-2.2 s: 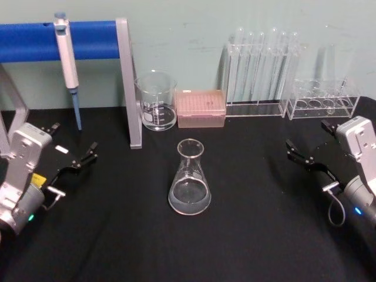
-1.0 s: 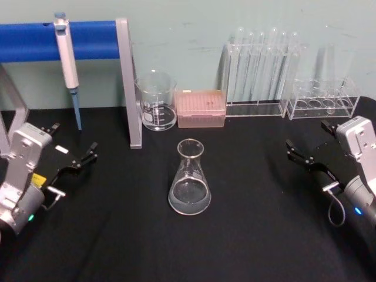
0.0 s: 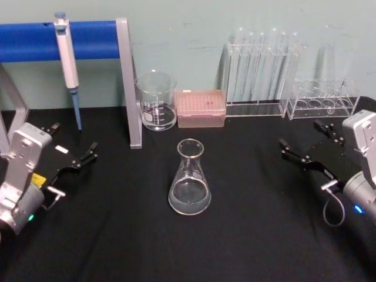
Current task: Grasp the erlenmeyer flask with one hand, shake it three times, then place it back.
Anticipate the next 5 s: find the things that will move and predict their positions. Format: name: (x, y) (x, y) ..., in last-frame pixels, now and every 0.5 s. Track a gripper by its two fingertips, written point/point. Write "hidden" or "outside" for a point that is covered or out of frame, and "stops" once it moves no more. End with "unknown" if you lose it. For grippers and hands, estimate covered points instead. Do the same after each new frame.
glass erlenmeyer flask: (190, 179) (190, 179) (190, 179) (190, 179) (190, 179) (190, 179) (190, 179) (190, 179) (192, 171) (194, 158) (201, 139)
robot's right gripper: (285, 143)/(318, 125) (253, 150)/(281, 130) (219, 171)/(243, 147) (200, 175)/(223, 150) (183, 174)/(205, 147) (174, 171)/(196, 145) (171, 169)/(194, 143) (174, 165)/(191, 146) (178, 162)/(188, 150) (180, 147)/(191, 135) (192, 107)/(205, 95)

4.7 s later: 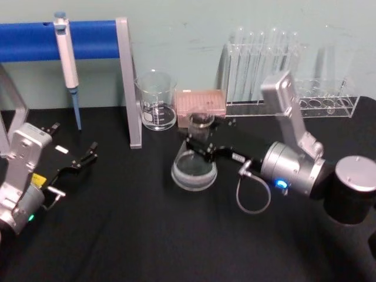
glass erlenmeyer flask: (196, 152) (204, 130) (210, 118) (209, 120) (203, 126) (184, 145) (163, 174) (160, 179) (185, 151) (214, 128) (239, 117)
robot's right gripper: (184, 131)/(195, 120) (196, 97)/(209, 86) (201, 95)/(215, 83) (199, 97)/(212, 86) (195, 101)/(208, 90) (171, 123)/(182, 109) (146, 154)/(155, 137) (143, 160)/(152, 143) (169, 131)/(179, 116) (206, 105)/(218, 94) (234, 92)/(248, 84)

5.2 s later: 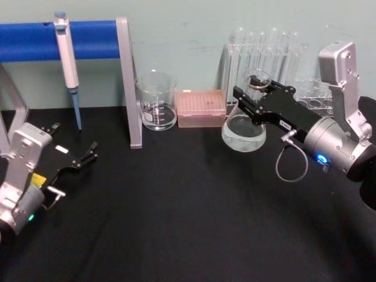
glass erlenmeyer flask: (247, 114) (238, 118) (211, 137) (183, 157) (156, 177) (161, 174) (196, 143) (226, 128) (246, 118) (240, 120) (221, 127)
robot's right gripper: (240, 91)/(254, 83) (230, 95)/(244, 86) (185, 113)/(197, 101) (154, 140)/(165, 126) (138, 159)/(147, 142) (145, 155)/(154, 138) (182, 123)/(193, 111) (218, 104)/(231, 94) (241, 93)/(255, 85) (236, 95)/(250, 87) (212, 104)/(224, 95)

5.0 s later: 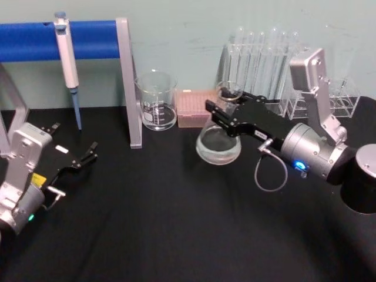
glass erlenmeyer flask: (221, 127) (201, 136) (196, 142) (192, 153) (190, 162) (189, 167) (188, 173) (188, 175) (189, 176) stops
robot's right gripper: (212, 104)/(224, 95) (190, 113)/(203, 103) (185, 120)/(197, 110) (180, 132)/(192, 122) (177, 143)/(188, 132) (177, 148)/(188, 138) (175, 154)/(186, 143) (175, 156)/(186, 146) (176, 157)/(187, 147) (176, 158)/(188, 146) (171, 164)/(193, 141)

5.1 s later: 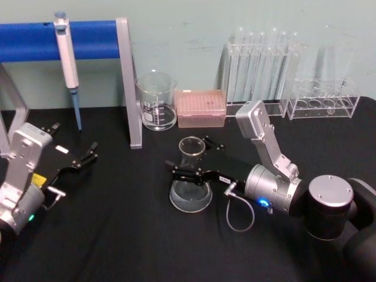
robot's right gripper: (170, 164)/(194, 141) (172, 166)/(195, 142) (186, 171)/(209, 146) (206, 170)/(228, 142) (226, 134)/(254, 112) (232, 130)/(263, 114) (233, 147)/(263, 133) stops

